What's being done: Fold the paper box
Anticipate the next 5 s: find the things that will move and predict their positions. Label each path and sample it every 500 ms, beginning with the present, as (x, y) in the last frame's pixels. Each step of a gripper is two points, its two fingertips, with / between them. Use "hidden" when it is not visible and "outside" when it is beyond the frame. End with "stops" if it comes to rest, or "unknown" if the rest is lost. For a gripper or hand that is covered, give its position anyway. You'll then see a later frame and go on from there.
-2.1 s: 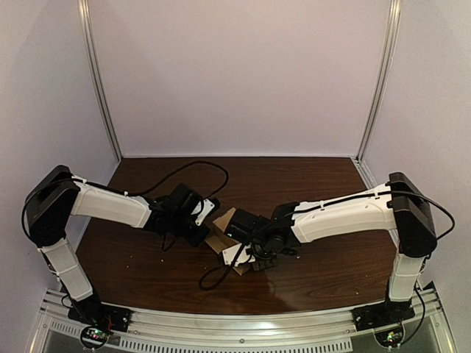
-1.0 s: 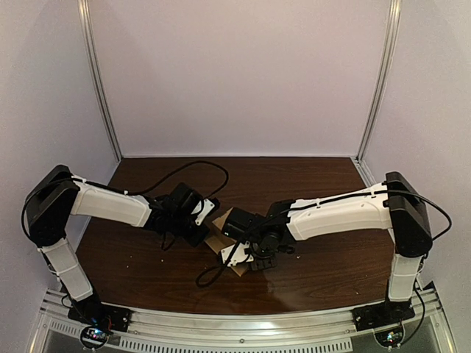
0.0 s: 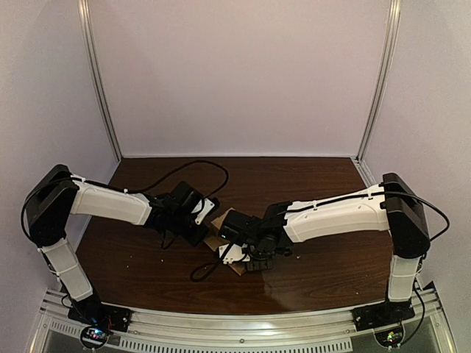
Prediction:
left gripper: (205, 239)/(201, 243) (204, 238)/(200, 241) (206, 235)/(203, 239) (209, 232)/(205, 236) (210, 230)/(206, 234) (211, 229)/(207, 232) (212, 227)/(208, 230) (215, 225)/(210, 228) stops

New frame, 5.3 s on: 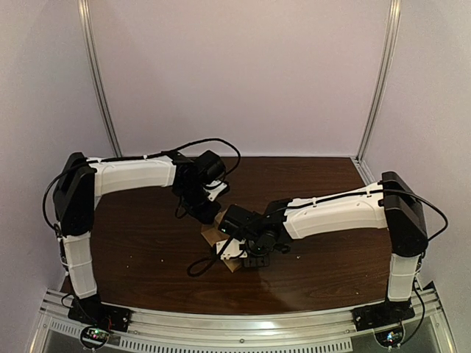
brown cardboard box: (233, 237) (233, 237) (232, 235) (231, 234) (233, 234) (235, 234) (235, 233) (235, 231) (236, 228) stops
left gripper: (214, 221)/(210, 224) (199, 234)/(195, 237) (199, 233)/(195, 237) (203, 229)/(199, 232) stops
right gripper: (244, 263)/(253, 257) (245, 262)/(254, 257) (243, 261)/(252, 256) (243, 260)/(251, 255) (250, 256)/(259, 251) (258, 253)/(266, 248) (265, 266)/(273, 260) (259, 267)/(268, 261) (252, 262)/(260, 256) (249, 258)/(258, 252) (249, 254)/(258, 248)

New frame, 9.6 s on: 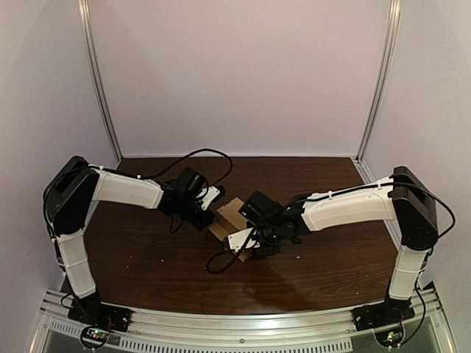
left gripper: (210, 224)/(207, 228) (211, 223)/(208, 227) (212, 221)/(208, 225) (213, 220)/(209, 224) (215, 219)/(210, 222) (216, 217)/(212, 220) (218, 216)/(213, 219) (220, 215)/(216, 218) stops
right gripper: (252, 253)/(261, 247) (252, 253)/(261, 247) (251, 253)/(260, 247) (251, 252)/(260, 246) (251, 252)/(260, 246) (251, 252)/(260, 246) (252, 253)/(261, 247) (252, 255)/(260, 249) (252, 255)/(260, 249) (254, 255)/(263, 249) (264, 243)/(272, 239)

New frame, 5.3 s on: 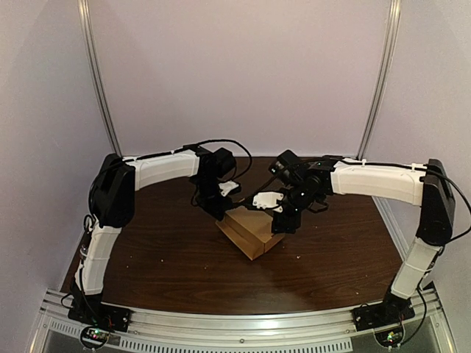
brown cardboard box: (249, 229) (250, 229) (249, 230) (245, 230) (241, 231) (234, 232) (228, 238) (223, 245) stops
left gripper: (224, 217)/(220, 220) (225, 217)/(220, 220) (224, 218)/(220, 221) (219, 222)/(215, 225) (215, 226)/(210, 229) (207, 231)/(203, 234) (196, 218)/(191, 221) (193, 215)/(187, 219) (198, 233)/(192, 236) stops
right gripper: (272, 233)/(280, 230) (269, 234)/(274, 231) (265, 234)/(269, 232) (258, 237)/(264, 234) (251, 239)/(258, 236) (245, 244)/(252, 241) (240, 242)/(250, 239) (236, 239)/(249, 238) (234, 242)/(247, 242) (244, 249)/(254, 247) (255, 252)/(261, 248)

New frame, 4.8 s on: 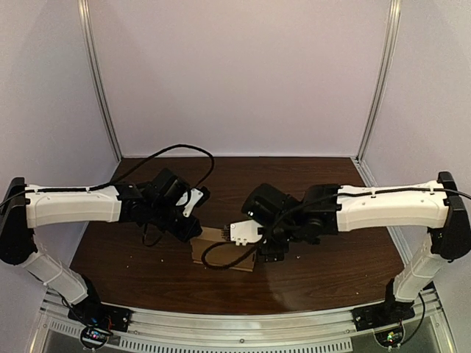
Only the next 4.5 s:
brown cardboard box: (224, 249) (222, 248) (221, 248) (221, 249) (223, 249) (225, 247) (226, 245) (226, 245) (221, 242) (241, 224)
left gripper: (199, 235)/(193, 238) (196, 236)/(190, 240) (196, 237)/(190, 240) (197, 236)/(191, 240) (199, 236)/(193, 240) (204, 218)/(198, 223) (204, 183)/(197, 189) (173, 204)/(167, 211) (163, 206)/(158, 214) (166, 205)/(160, 213)
right gripper: (258, 258)/(265, 254) (252, 243)/(256, 241) (250, 242)/(254, 241) (249, 243)/(253, 243) (249, 249)/(253, 250) (254, 242)/(257, 243) (262, 221)/(265, 222) (249, 232)/(252, 233) (235, 234)/(238, 236) (258, 187)/(261, 190)

